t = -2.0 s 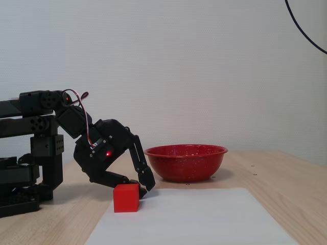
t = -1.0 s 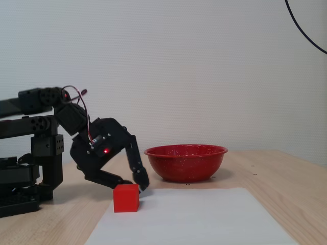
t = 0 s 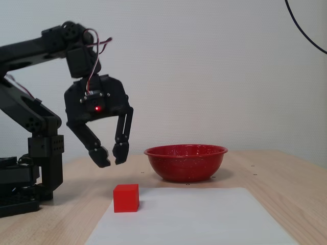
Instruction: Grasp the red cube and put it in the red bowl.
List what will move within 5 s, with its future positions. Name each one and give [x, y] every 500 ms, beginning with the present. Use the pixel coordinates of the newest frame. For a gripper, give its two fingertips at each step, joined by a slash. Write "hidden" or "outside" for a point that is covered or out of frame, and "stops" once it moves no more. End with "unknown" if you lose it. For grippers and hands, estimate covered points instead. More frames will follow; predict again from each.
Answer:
red cube: [126, 198] [126, 198] [126, 198] [126, 198] [126, 198] [126, 198] [126, 198] [129, 198] [139, 190] [154, 154] [170, 118]
black robot gripper: [106, 166]/[119, 163] [94, 166]/[139, 161] [99, 181]/[160, 176] [101, 192]/[163, 186] [104, 203]/[167, 197] [103, 209]/[165, 204] [105, 211]/[161, 206] [114, 210]/[154, 207] [125, 202]/[154, 199] [143, 167]/[169, 160] [161, 131]/[183, 121]

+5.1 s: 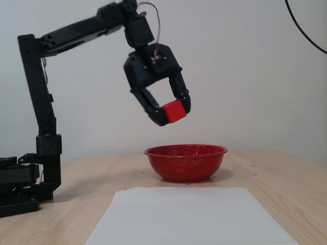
red cube: [173, 111] [177, 129] [180, 147] hidden hidden hidden hidden hidden hidden hidden hidden
black robot gripper: [165, 124]/[186, 113] [168, 140]/[188, 130] [172, 157]/[190, 147] [171, 159]/[189, 150] [174, 143]/[183, 138] [167, 147]/[174, 142] [157, 157]/[165, 151] [143, 181]/[150, 175] [152, 186]/[157, 180] [150, 189]/[155, 184] [145, 194]/[150, 190]

